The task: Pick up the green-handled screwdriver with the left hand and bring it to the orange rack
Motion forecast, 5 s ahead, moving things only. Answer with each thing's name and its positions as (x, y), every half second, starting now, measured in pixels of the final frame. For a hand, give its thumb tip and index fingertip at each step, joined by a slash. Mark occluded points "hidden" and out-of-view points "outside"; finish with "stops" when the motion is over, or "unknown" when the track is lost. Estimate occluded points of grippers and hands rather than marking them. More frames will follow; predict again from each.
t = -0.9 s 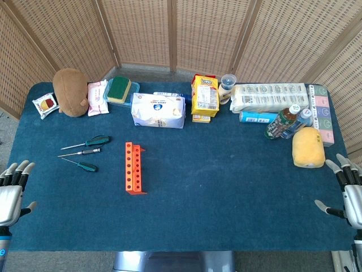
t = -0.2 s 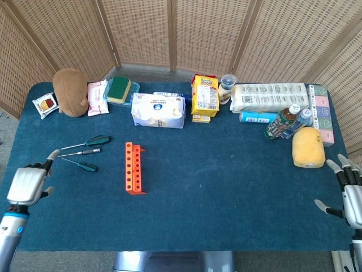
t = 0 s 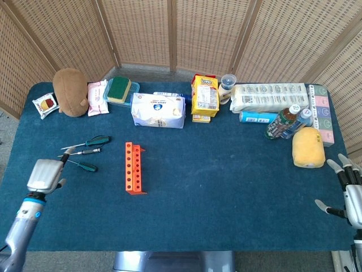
green-handled screwdriver: (83, 165) (83, 165) (83, 165) (83, 165) (83, 164) (83, 162) (84, 161) (81, 163) (75, 172) (83, 182) (94, 193)
left hand: (64, 180)/(74, 147) (79, 178)/(89, 154) (84, 176)/(92, 159) (87, 173)/(94, 162) (89, 171)/(94, 164) (90, 171)/(94, 165) (89, 171)/(93, 166) (81, 173)/(86, 167) (70, 181)/(75, 173) (75, 190)/(80, 182) (83, 199)/(89, 192)

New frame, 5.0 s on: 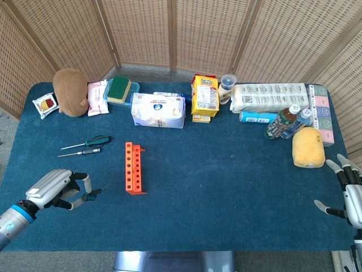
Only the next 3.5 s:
green-handled screwdriver: (94, 193) (103, 193) (109, 192) (112, 191) (114, 190) (123, 186) stops
left hand: (83, 199)/(89, 192) (91, 200)/(96, 191) (97, 197)/(102, 189) (101, 196)/(105, 189) (102, 196)/(107, 188) (106, 190)/(116, 178) (102, 188)/(113, 159) (99, 187)/(112, 148)

